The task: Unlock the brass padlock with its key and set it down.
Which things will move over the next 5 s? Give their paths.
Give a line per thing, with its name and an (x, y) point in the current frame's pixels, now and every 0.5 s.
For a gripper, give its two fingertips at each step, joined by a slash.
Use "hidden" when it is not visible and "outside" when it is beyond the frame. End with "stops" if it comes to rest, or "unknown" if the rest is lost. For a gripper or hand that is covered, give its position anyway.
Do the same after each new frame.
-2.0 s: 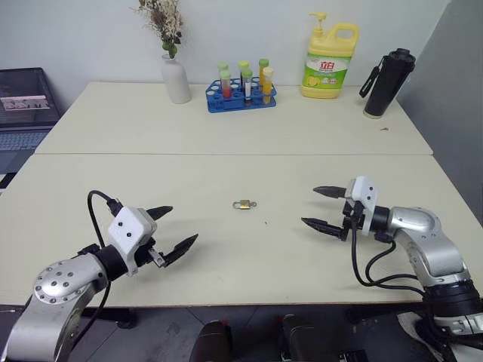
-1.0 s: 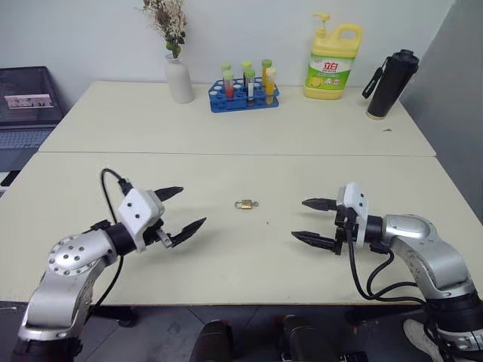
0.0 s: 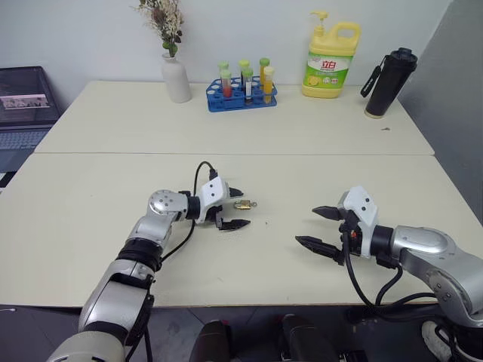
brass padlock: (243, 204) (244, 208) (242, 209) (248, 205) (250, 212) (248, 221) (250, 220) (249, 222) stops
small metal key: (253, 204) (254, 207) (252, 209) (260, 204) (263, 212) (263, 220) (265, 219) (264, 220) stops
left gripper: (244, 194)/(251, 222) (252, 202)/(256, 219) (249, 204)/(251, 215) (258, 198)/(258, 212) (262, 204)/(261, 219) (260, 212)/(259, 227) (263, 211)/(262, 225) (263, 214)/(261, 227) stops
right gripper: (312, 210)/(294, 237) (312, 208)/(294, 235) (312, 205)/(294, 233) (314, 195)/(296, 224) (302, 197)/(289, 224) (283, 203)/(273, 229) (271, 209)/(264, 229) (266, 217)/(262, 224) stops

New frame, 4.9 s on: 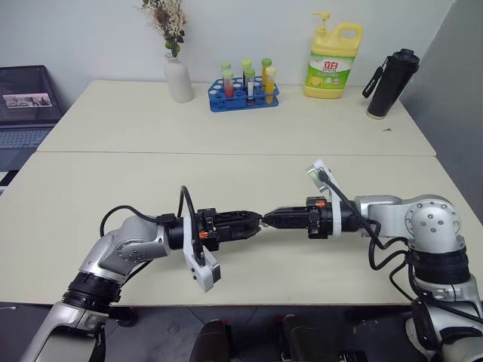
brass padlock: (249, 224) (251, 227) (251, 227) (251, 228) (251, 227) (252, 226) (254, 224) (255, 223) (256, 219) (262, 211) (269, 204)
left gripper: (263, 216)/(261, 228) (264, 219)/(263, 232) (264, 219)/(263, 232) (265, 220)/(263, 233) (265, 220)/(264, 232) (266, 218)/(264, 230) (268, 216)/(266, 228) (268, 215)/(266, 228) (268, 212)/(266, 226) (267, 207)/(266, 243) (263, 187)/(266, 214)
right gripper: (263, 217)/(261, 221) (269, 215)/(265, 228) (263, 223)/(260, 236) (264, 226)/(261, 229) (265, 225)/(262, 230) (270, 219)/(266, 235) (267, 212)/(261, 239) (257, 212)/(251, 232) (257, 215)/(253, 223) (263, 208)/(260, 215) (270, 202)/(267, 209)

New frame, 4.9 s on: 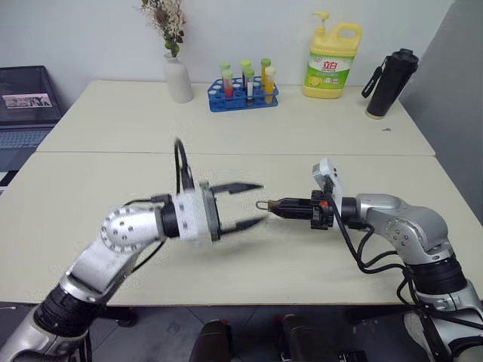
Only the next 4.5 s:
brass padlock: (269, 205) (266, 199) (263, 196) (264, 196) (265, 196) (267, 197) (269, 210) (267, 223) (268, 229) (266, 231)
left gripper: (264, 186)/(268, 216) (258, 191)/(258, 206) (255, 195)/(253, 200) (258, 193)/(258, 198) (261, 190)/(261, 195) (257, 188)/(258, 194) (244, 203)/(244, 230) (238, 216)/(236, 257) (239, 220)/(239, 261) (221, 228)/(227, 266)
right gripper: (270, 203)/(268, 210) (268, 197)/(266, 204) (266, 193)/(264, 201) (267, 193)/(265, 202) (268, 195)/(266, 203) (271, 196)/(268, 205) (273, 210)/(271, 217) (270, 223)/(267, 230) (269, 230)/(262, 235) (291, 223)/(285, 252)

